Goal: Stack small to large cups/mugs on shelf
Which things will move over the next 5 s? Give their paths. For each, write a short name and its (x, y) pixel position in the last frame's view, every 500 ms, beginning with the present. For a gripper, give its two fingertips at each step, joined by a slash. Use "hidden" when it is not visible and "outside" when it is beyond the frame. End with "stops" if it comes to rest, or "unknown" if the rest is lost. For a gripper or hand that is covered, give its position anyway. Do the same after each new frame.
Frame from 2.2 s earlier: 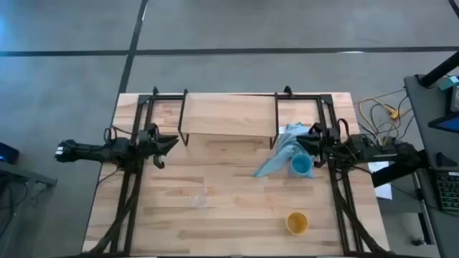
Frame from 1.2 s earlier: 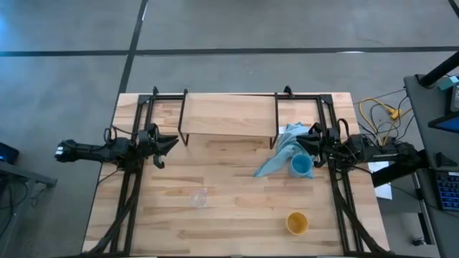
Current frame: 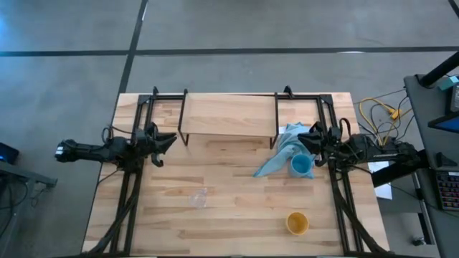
robot's left gripper: (177, 136)/(178, 138) (166, 126)/(165, 128) (172, 118)/(172, 121) (169, 105)/(170, 109) (169, 105)/(170, 109) (170, 106)/(171, 109) (176, 112)/(177, 115) (189, 118)/(190, 122) (187, 116)/(187, 119) stops
robot's right gripper: (299, 137)/(298, 135) (307, 135)/(306, 134) (319, 128)/(318, 126) (314, 115)/(313, 112) (310, 105)/(309, 102) (301, 113)/(300, 111) (290, 116)/(290, 114) (279, 121)/(279, 119) (281, 121)/(281, 119) (281, 119)/(280, 116) (281, 118)/(280, 116)

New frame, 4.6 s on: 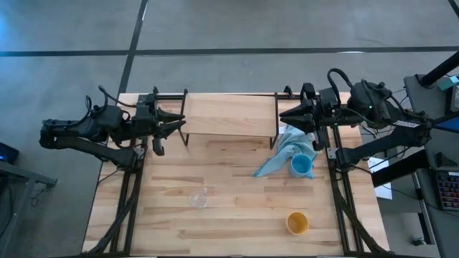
robot's left gripper: (185, 115)/(185, 119) (186, 116)/(187, 119) (188, 117)/(188, 120) (187, 116)/(188, 119) (188, 118)/(189, 121) (189, 123)/(188, 126) (192, 142)/(192, 146) (194, 170)/(194, 173) (192, 190)/(192, 193) (196, 193)/(197, 196) (199, 189)/(199, 192)
robot's right gripper: (281, 118)/(281, 115) (280, 118)/(280, 116) (281, 118)/(280, 115) (281, 122)/(279, 112) (281, 121)/(279, 112) (283, 125)/(281, 116) (290, 137)/(290, 131) (290, 141)/(291, 135) stops

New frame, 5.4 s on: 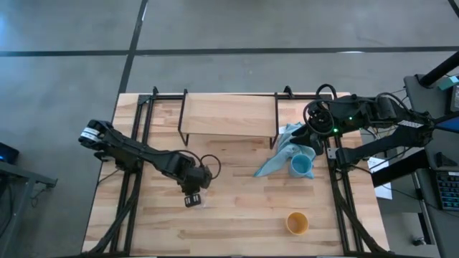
clear plastic cup: (199, 199) (197, 199) (197, 197) (204, 176) (211, 134) (204, 111) (200, 114) (198, 116) stops
robot's left gripper: (197, 188)/(198, 191) (195, 188)/(196, 191) (196, 190)/(196, 190) (205, 169)/(205, 169) (205, 119)/(205, 119) (192, 101)/(192, 101) (190, 105)/(190, 105) (190, 106)/(190, 106) (192, 105)/(194, 106) (193, 100)/(195, 101) (200, 99)/(202, 101)
robot's right gripper: (290, 141)/(291, 135) (290, 141)/(291, 135) (290, 141)/(291, 135) (290, 141)/(291, 135) (290, 141)/(291, 135) (290, 141)/(291, 135) (290, 141)/(291, 135) (290, 141)/(291, 135) (290, 141)/(291, 135) (299, 146)/(302, 141) (312, 160)/(318, 156)

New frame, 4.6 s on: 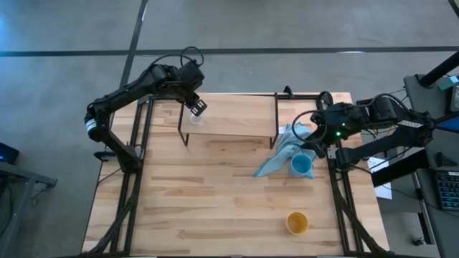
robot's right gripper: (301, 147)/(304, 142) (315, 169)/(321, 165) (304, 193)/(309, 187) (299, 183)/(303, 176) (297, 178)/(302, 170) (295, 178)/(300, 171) (289, 174)/(297, 170) (287, 167)/(295, 165) (283, 165)/(291, 164) (287, 165)/(288, 165) (290, 173)/(290, 173)

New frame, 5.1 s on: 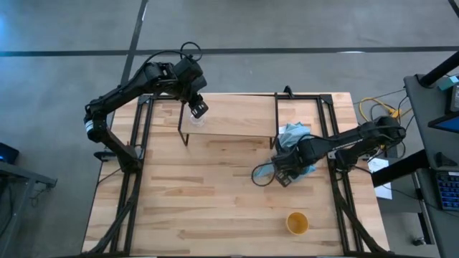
blue mug: (296, 168) (294, 173) (284, 181) (268, 152) (253, 124) (245, 118) (239, 117) (233, 116) stops
robot's right gripper: (291, 175)/(291, 175) (292, 181)/(293, 181) (285, 184)/(285, 184) (266, 162)/(266, 161) (257, 129)/(257, 129) (244, 115)/(244, 115) (235, 119)/(235, 118) (234, 121)/(234, 121) stops

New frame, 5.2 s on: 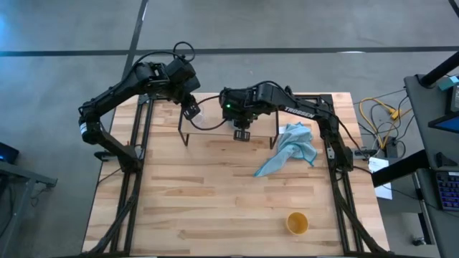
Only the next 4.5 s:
robot's right gripper: (237, 123)/(237, 121) (235, 122)/(235, 120) (236, 116)/(237, 114) (252, 116)/(252, 116) (255, 113)/(255, 113) (252, 111)/(252, 111) (248, 103)/(248, 103) (242, 98)/(242, 98) (249, 97)/(249, 97) (245, 100)/(245, 100)

